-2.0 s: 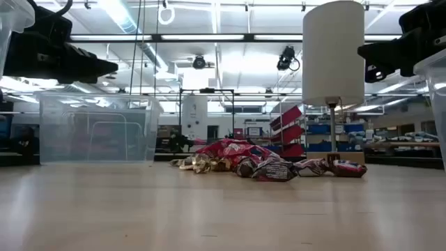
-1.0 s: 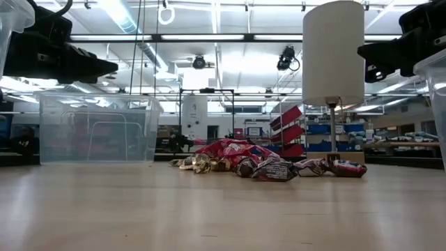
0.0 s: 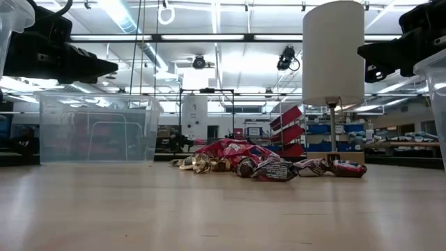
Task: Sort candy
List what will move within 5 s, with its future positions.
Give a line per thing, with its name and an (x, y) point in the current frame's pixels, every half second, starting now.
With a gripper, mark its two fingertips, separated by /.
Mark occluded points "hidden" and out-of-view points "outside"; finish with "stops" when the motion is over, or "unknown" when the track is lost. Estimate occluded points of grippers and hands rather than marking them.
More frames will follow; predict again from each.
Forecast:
robot's left gripper: (117, 68)/(116, 68) (117, 68)/(116, 68) (117, 68)/(116, 68) (110, 16)/(110, 15) outside outside outside outside outside outside (140, 0)/outside
robot's right gripper: (360, 50)/(359, 51) (360, 50)/(359, 51) (360, 50)/(359, 51) (360, 50)/(359, 51) (359, 32)/(358, 33) (339, 17)/(339, 18) (330, 15)/(330, 15) outside outside outside outside

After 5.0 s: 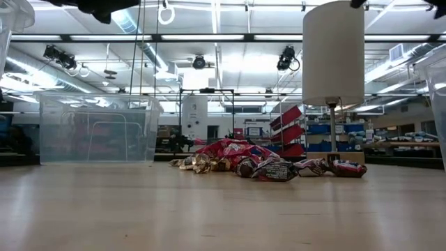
robot's left gripper: (140, 0)/outside (146, 13)/(146, 12) (144, 24)/(144, 24) (144, 28)/(144, 28) (144, 28)/(144, 28) (144, 28)/(144, 28) (144, 29)/(144, 29) (144, 30)/(144, 30) (145, 32)/(145, 32) (145, 33)/(145, 33) (148, 40)/(148, 39)
robot's right gripper: outside outside outside outside (242, 37)/(242, 37) (273, 91)/(273, 91) (287, 120)/(287, 120) (279, 131)/(276, 130) (277, 156)/(272, 152) (281, 177)/(276, 171) (279, 174)/(276, 170)

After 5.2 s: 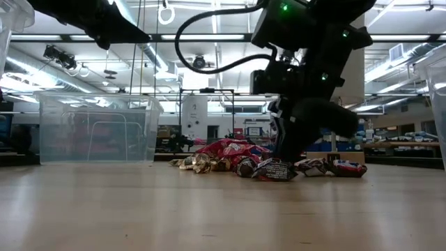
brown wrapped candy: (279, 162) (251, 72) hidden hidden hidden hidden hidden hidden (160, 17) (136, 37) (107, 60)
robot's left gripper: (150, 39)/(150, 39) (168, 20)/(168, 19) (187, 8)/(186, 1) (196, 5)/outside outside outside outside outside (164, 10)/(164, 9) (135, 33)/(135, 33) (109, 58)/(110, 58)
robot's right gripper: (277, 167)/(276, 166) (249, 72)/(249, 72) (217, 13)/(217, 13) outside outside outside outside (224, 4)/(228, 2) (240, 2)/(244, 1) (243, 23)/(248, 22) (244, 31)/(249, 30)

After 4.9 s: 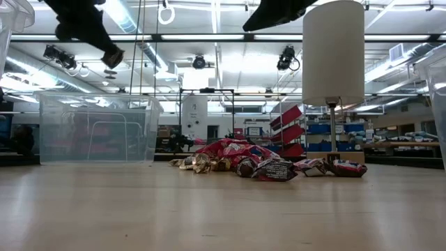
brown wrapped candy: (113, 57) (83, 72) (74, 77) (76, 99) (79, 125) (82, 152) (82, 158) stops
robot's left gripper: (114, 55)/(114, 54) (83, 69)/(84, 69) (75, 73)/(77, 73) (73, 73)/(78, 73) (137, 39)/(139, 36) (159, 32)/(160, 29) (164, 25)/(165, 21) (163, 22)/(163, 18) (161, 17)/(161, 12) (161, 17)/(161, 12) (164, 22)/(164, 17)
robot's right gripper: (244, 31)/(249, 30) (244, 31)/(249, 30) (244, 31)/(249, 30) (244, 31)/(249, 30) (243, 41)/(246, 43) (266, 79)/(265, 81) (274, 127)/(267, 126) (286, 159)/(275, 156) (282, 167)/(275, 165) (283, 168)/(279, 167) (280, 160)/(280, 160)

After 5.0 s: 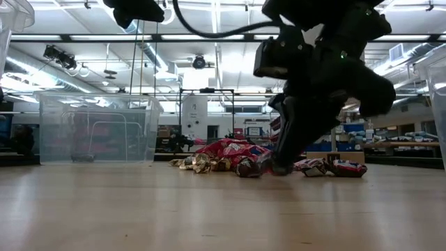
dark candy with white print: (275, 165) (249, 100) (224, 36) (218, 22) (217, 21) (215, 20) (211, 26) (206, 14) hidden hidden hidden
robot's left gripper: (164, 22)/(164, 17) (183, 28)/(183, 24) (204, 23)/(204, 17) (205, 24)/(206, 18) (209, 24)/(211, 18) (211, 25)/(212, 20) (209, 28)/(209, 27) (200, 18)/(200, 17) outside outside outside
robot's right gripper: (280, 160)/(280, 160) (252, 66)/(252, 66) (225, 28)/(225, 28) (221, 23)/(221, 23) (218, 21)/(218, 21) (218, 21)/(219, 21) (224, 26)/(225, 21) outside outside outside outside

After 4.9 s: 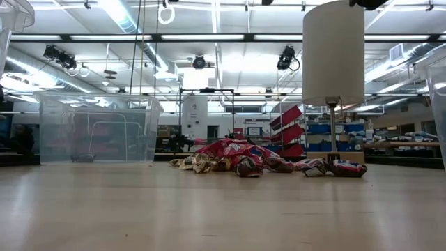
dark candy with white print: hidden hidden hidden hidden hidden (172, 15) (104, 59) (79, 90) (73, 118) (81, 149) (90, 157)
robot's left gripper: outside outside outside outside outside (156, 27)/(156, 26) (100, 60)/(101, 60) (75, 89)/(76, 89) (70, 101)/(72, 103) (74, 101)/(77, 103) (115, 74)/(119, 73)
robot's right gripper: outside outside outside outside outside (230, 23)/(230, 23) (230, 26)/(230, 26) (232, 34)/(232, 34) (232, 35)/(232, 35) (232, 35)/(232, 35) (228, 43)/(228, 43)

